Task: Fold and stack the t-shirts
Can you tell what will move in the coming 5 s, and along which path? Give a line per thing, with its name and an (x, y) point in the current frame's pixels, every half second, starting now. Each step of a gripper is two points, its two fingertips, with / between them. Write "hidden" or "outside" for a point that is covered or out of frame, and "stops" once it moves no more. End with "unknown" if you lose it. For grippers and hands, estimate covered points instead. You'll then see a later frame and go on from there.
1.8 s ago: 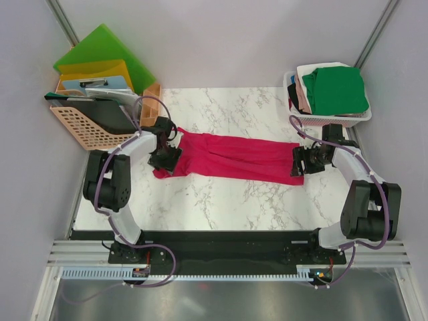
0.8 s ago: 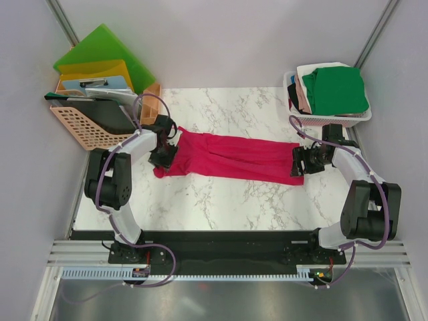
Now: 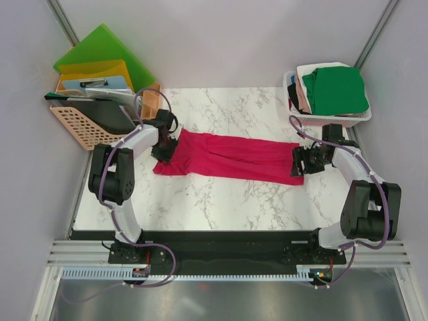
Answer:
robot's left gripper: (162, 161)/(169, 163) (155, 154)/(165, 157) (159, 157)/(166, 160) (161, 162)/(163, 162) (161, 158)/(161, 158) (156, 149)/(163, 152) (147, 149)/(156, 154) (137, 146)/(149, 151) (137, 148)/(148, 153) stops
robot's right gripper: (291, 175)/(303, 172) (290, 175)/(303, 172) (290, 175)/(302, 172) (290, 175)/(302, 172) (290, 176)/(302, 173) (290, 175)/(302, 173) (290, 175)/(302, 173) (295, 168)/(296, 167) (275, 157)/(277, 156) (271, 168)/(280, 164) (268, 175)/(274, 172)

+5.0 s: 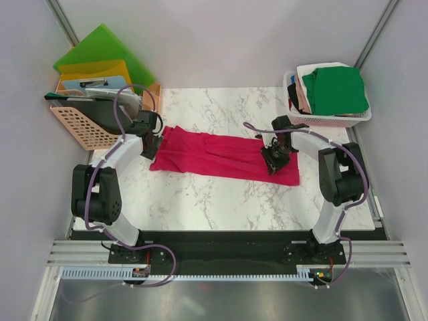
robot's left gripper: (137, 151)/(148, 156) (137, 151)/(148, 156) (137, 153)/(148, 157) (139, 147)/(150, 152) (139, 135)/(151, 139) (136, 139)/(149, 144) (137, 139)/(149, 144) (137, 140)/(149, 145) (171, 139)/(180, 145) (176, 149)/(191, 159) (178, 153)/(193, 164)
robot's right gripper: (269, 174)/(273, 172) (270, 169)/(270, 169) (266, 161)/(278, 153) (271, 163)/(283, 154) (260, 159)/(273, 152) (260, 161)/(272, 154) (269, 180)/(280, 172) (266, 190)/(274, 178) (274, 172)/(286, 161) (268, 171)/(284, 160) (275, 173)/(292, 164)

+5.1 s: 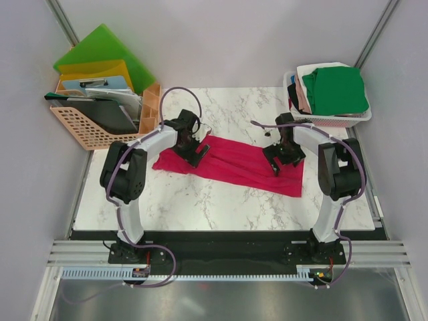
red t-shirt: (231, 162) (233, 167) (237, 164) (235, 161) (228, 162) (221, 164) stops
robot's left gripper: (181, 155)/(196, 166) (181, 152)/(196, 163) (187, 142)/(202, 152) (193, 122)/(207, 133) (198, 117)/(211, 129) (205, 117)/(218, 130) (196, 91)/(212, 106) (152, 110)/(173, 123) (162, 144)/(180, 155) (192, 145)/(205, 154) (200, 136)/(211, 144)
robot's right gripper: (276, 175)/(293, 167) (279, 184)/(296, 175) (277, 195)/(292, 183) (264, 212)/(273, 195) (234, 223)/(239, 204) (214, 229)/(216, 210) (220, 219)/(218, 194) (235, 149)/(249, 134) (221, 128)/(237, 118) (244, 130)/(262, 121) (257, 136)/(275, 125)

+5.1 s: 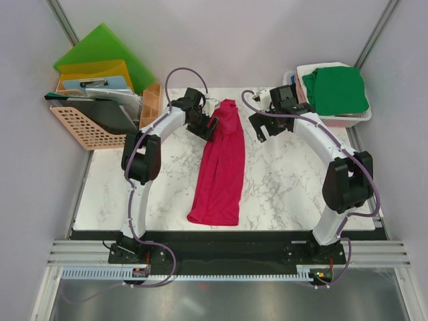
red t-shirt: (221, 167) (221, 167) (217, 166) (211, 164) stops
robot's left gripper: (202, 135)/(213, 142) (210, 142)/(210, 142) (206, 143)/(206, 143) (189, 145)/(189, 145) (178, 145)/(188, 149) (149, 126)/(163, 132) (127, 134)/(144, 139) (125, 133)/(142, 138) (125, 134)/(142, 139) (125, 135)/(142, 140) (128, 139)/(144, 144)
robot's right gripper: (259, 138)/(277, 127) (267, 135)/(285, 125) (266, 137)/(285, 127) (265, 138)/(283, 128) (265, 142)/(282, 132) (232, 182)/(242, 167) (195, 216)/(199, 203) (205, 227)/(209, 215) (198, 223)/(202, 212) (200, 218)/(200, 218) (201, 214)/(203, 206)

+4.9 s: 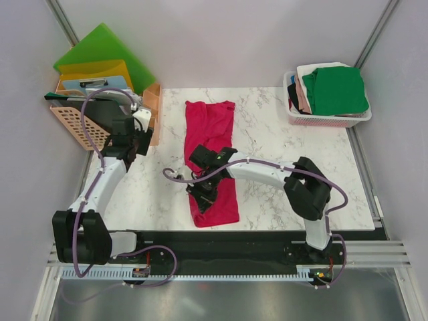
robot's left gripper: (127, 139)/(143, 144) (129, 139)/(145, 144) (133, 145)/(148, 151) (130, 148)/(146, 154) (132, 149)/(148, 155) (171, 172)/(179, 178) (180, 178)/(186, 178) (183, 173)/(189, 173) (182, 180)/(190, 186) (197, 191)/(203, 194) (158, 155)/(174, 165)
robot's right gripper: (201, 212)/(201, 212) (208, 222)/(211, 209) (208, 212)/(208, 212) (205, 217)/(205, 217) (196, 185)/(196, 185) (240, 186)/(249, 176) (241, 182)/(248, 175) (244, 183)/(251, 178) (254, 196)/(260, 188) (245, 202)/(250, 196) (240, 211)/(244, 202)

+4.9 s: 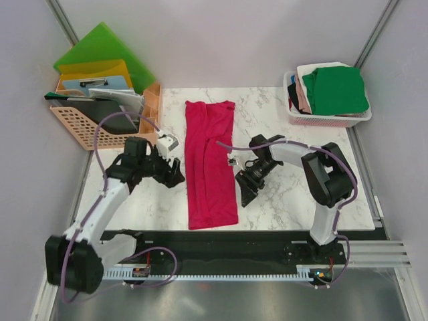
robot's left gripper: (172, 169)/(184, 179) (125, 154)/(146, 161) (119, 155)/(141, 161) (119, 157)/(141, 163) (120, 158)/(141, 164) (119, 158)/(141, 164) (120, 158)/(141, 165) (121, 161)/(142, 168) (120, 162)/(141, 169) (122, 162)/(143, 169) (123, 164)/(143, 171)
robot's right gripper: (242, 206)/(246, 199) (223, 221)/(222, 203) (211, 228)/(208, 211) (211, 238)/(207, 222) (209, 237)/(206, 222) (209, 225)/(206, 210) (206, 229)/(203, 211) (200, 233)/(195, 211) (214, 227)/(212, 206) (212, 225)/(211, 204) (210, 228)/(209, 207)

